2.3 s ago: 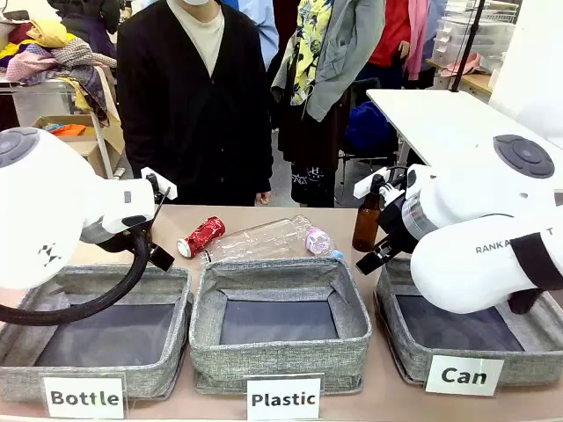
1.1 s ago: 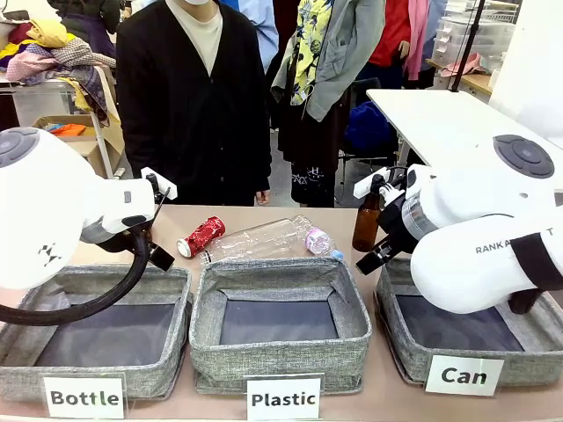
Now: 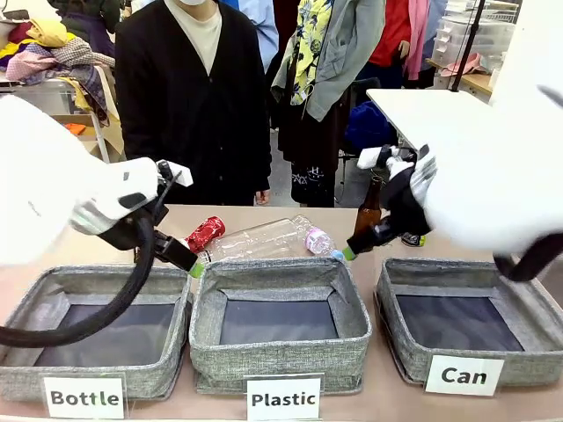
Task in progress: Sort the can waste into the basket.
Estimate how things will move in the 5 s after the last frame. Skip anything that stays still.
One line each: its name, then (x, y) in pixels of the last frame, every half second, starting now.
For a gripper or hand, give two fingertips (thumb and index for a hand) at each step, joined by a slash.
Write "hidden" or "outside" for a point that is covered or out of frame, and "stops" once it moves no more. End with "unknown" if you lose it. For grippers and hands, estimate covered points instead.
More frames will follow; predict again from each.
brown glass bottle: (140, 235) (140, 235) (140, 235) (140, 235) (140, 235) (140, 235) (140, 235) (139, 235) (136, 224) (119, 220) (95, 271)
hand on the left: outside outside outside outside outside (175, 178)/(171, 187) (153, 193)/(147, 205) (153, 221)/(147, 227) (151, 217)/(142, 216) (137, 212)/(123, 207) (115, 249)/(99, 251)
robot's left gripper: (197, 272)/(168, 256) (112, 242)/(103, 249) outside outside outside outside outside outside outside outside outside
robot's right gripper: (379, 242)/(347, 254) (424, 231)/(412, 212) (548, 244)/(546, 206) outside outside (553, 232)/(536, 217) (506, 218)/(491, 229) (508, 220)/(494, 230) (475, 216)/(470, 228) (450, 226)/(445, 238) (429, 224)/(422, 236)

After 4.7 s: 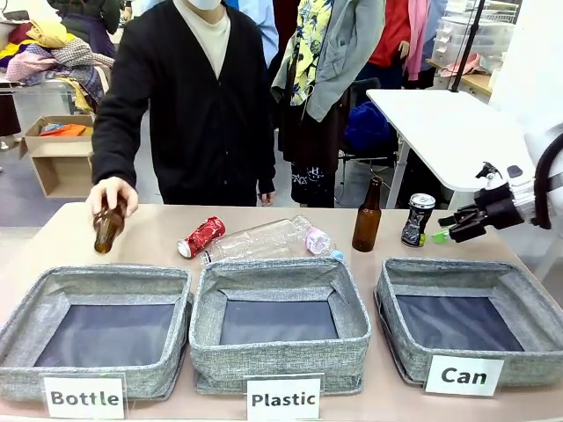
brown glass bottle: (109, 222) (100, 287) (109, 320) stops
black Pepsi can: (418, 220) (418, 220) (418, 220) (418, 220) (424, 216) (443, 210) (472, 219) (493, 276) (489, 281) (482, 340) (479, 340)
small plastic bottle with pink label: (317, 239) (317, 239) (317, 239) (317, 239) (317, 239) (317, 239) (317, 239) (317, 239) (317, 239) (317, 239) (321, 227)
hand on the left: (128, 215)/(113, 207) (117, 263)/(105, 270) (130, 274)/(125, 287) (184, 187)/(172, 189) (186, 202)/(180, 206) outside outside outside outside outside outside
hand on the right: (262, 201)/(266, 206) (249, 203)/(252, 207) (244, 203)/(248, 207) (245, 203)/(249, 207) (246, 202)/(250, 207) (248, 202)/(252, 207) (250, 203)/(254, 207) (254, 202)/(259, 207) (285, 205)/(295, 207) (289, 210)/(303, 209) (299, 210)/(314, 207)
robot's right gripper: (439, 226)/(434, 238) (423, 220)/(415, 232) (417, 212)/(406, 222) (405, 217)/(402, 220) (405, 217)/(403, 220) (416, 212)/(416, 212) (450, 229)/(450, 229) (484, 305)/(484, 305) (479, 292)/(507, 321) (480, 293)/(505, 319) (468, 280)/(490, 304)

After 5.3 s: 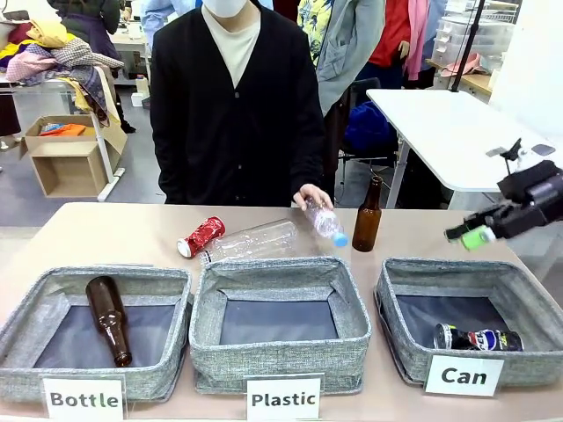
small plastic bottle with pink label: (324, 220) (307, 252) (291, 284) (289, 310) (299, 319) stops
hand on the left: outside outside outside outside outside outside outside outside outside (243, 219)/(250, 230) (255, 222)/(264, 231)
hand on the right: (304, 209)/(320, 206) (297, 207)/(311, 210) (290, 205)/(301, 214) (283, 200)/(292, 210) (268, 198)/(274, 204) (251, 204)/(256, 208) (255, 204)/(259, 208) (267, 204)/(271, 207) stops
robot's left gripper: outside outside outside outside outside (50, 251)/(31, 278) (158, 213)/(120, 216) (158, 217)/(121, 220) (165, 228)/(131, 219) (127, 198)/(100, 195) outside
robot's right gripper: (449, 242)/(465, 248) (443, 219)/(462, 193) (437, 220)/(456, 197) stops

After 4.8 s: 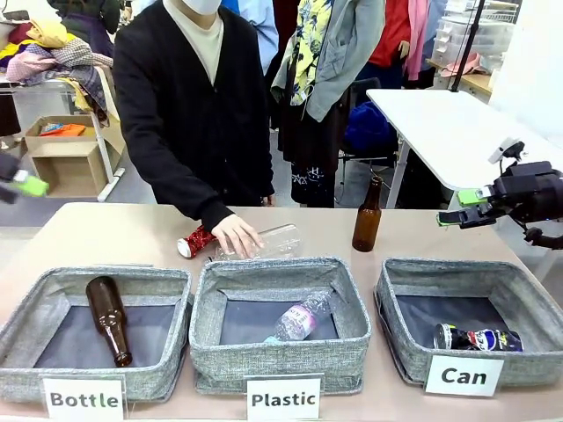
small plastic bottle with pink label: (301, 318) (301, 318) (301, 318) (292, 330) (284, 338) stops
large clear plastic bottle: (256, 248) (259, 221) (277, 261) (277, 293) (276, 305) stops
hand on the left: (251, 236)/(262, 246) (260, 202)/(267, 207) (267, 244)/(278, 255) (267, 218)/(274, 226) outside outside outside outside outside outside outside
hand on the right: (264, 203)/(268, 207) (264, 203)/(268, 207) (263, 202)/(267, 206) (263, 201)/(266, 206) (258, 203)/(262, 207) (255, 203)/(259, 206) (255, 202)/(259, 206) (253, 201)/(257, 206) (275, 203)/(280, 207) (324, 206)/(339, 209) (353, 213)/(380, 223)
robot's left gripper: (33, 192)/(10, 200) outside (15, 177)/(6, 196) (18, 169)/(8, 187) outside (19, 186)/(9, 199) (139, 187)/(116, 185) (194, 213)/(172, 200) (208, 235)/(187, 222) (208, 245)/(204, 242) (205, 242)/(201, 240)

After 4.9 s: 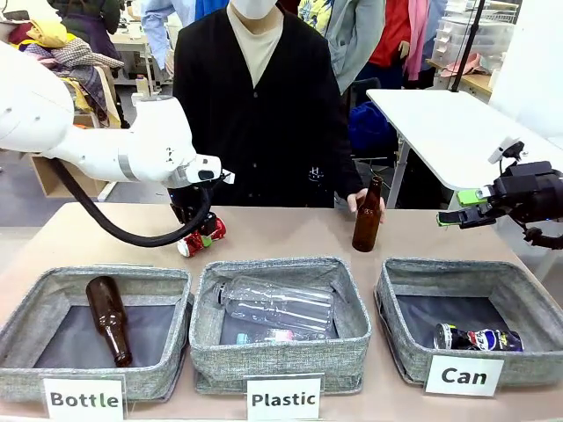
crushed red can: (201, 237) (201, 237) (153, 200) (24, 214) (7, 217) hidden hidden hidden hidden (75, 180) (208, 192)
brown glass bottle: (368, 216) (365, 215) (316, 178) (251, 168) (202, 181) (162, 261) (139, 312) (143, 319) stops
hand on the left: outside outside (241, 193)/(242, 205) (243, 161)/(245, 182) (194, 168)/(194, 193) (167, 236)/(146, 262) (162, 254)/(138, 276) (192, 195)/(189, 207) outside outside outside
hand on the right: (354, 210)/(382, 220) (349, 224)/(375, 236) (297, 174)/(305, 199) (249, 158)/(251, 182) (200, 162)/(208, 174) (207, 162)/(210, 176) (209, 163)/(210, 178) (205, 165)/(206, 180) (217, 168)/(217, 178) (223, 170)/(221, 178) outside
robot's left gripper: (203, 242)/(203, 241) (207, 243)/(198, 238) (160, 208)/(149, 203) (21, 228)/(17, 219) outside outside outside outside outside (3, 203)/(21, 182) (204, 211)/(215, 192)
robot's right gripper: (439, 220)/(457, 198) (439, 220)/(457, 198) (439, 220)/(458, 198) (439, 220)/(458, 198) (439, 220)/(458, 198) (439, 220)/(458, 198) (439, 220)/(458, 198) (439, 220)/(458, 198) (439, 220)/(457, 198) (442, 225)/(459, 203) (518, 255)/(529, 237)

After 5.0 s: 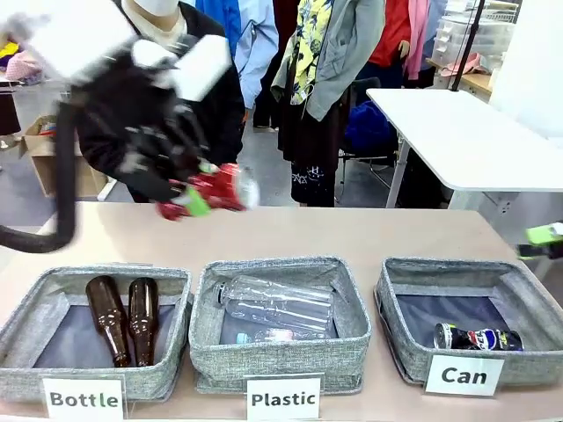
crushed red can: (208, 192) (368, 234) (465, 250) (457, 262) (449, 304) (438, 302) stops
robot's left gripper: (204, 211)/(215, 192) (365, 248)/(367, 235) (478, 265)/(467, 253) (466, 267)/(457, 253) (484, 275)/(464, 247) (488, 275)/(465, 244) (457, 249)/(435, 223) (327, 143)/(308, 149) (162, 148)/(158, 166) (90, 188)/(95, 216) (88, 186)/(91, 220)
robot's right gripper: (518, 255)/(529, 237) outside outside outside outside outside outside (559, 249)/outside (472, 229)/(475, 212) (431, 229)/(429, 208) (435, 221)/(433, 196)

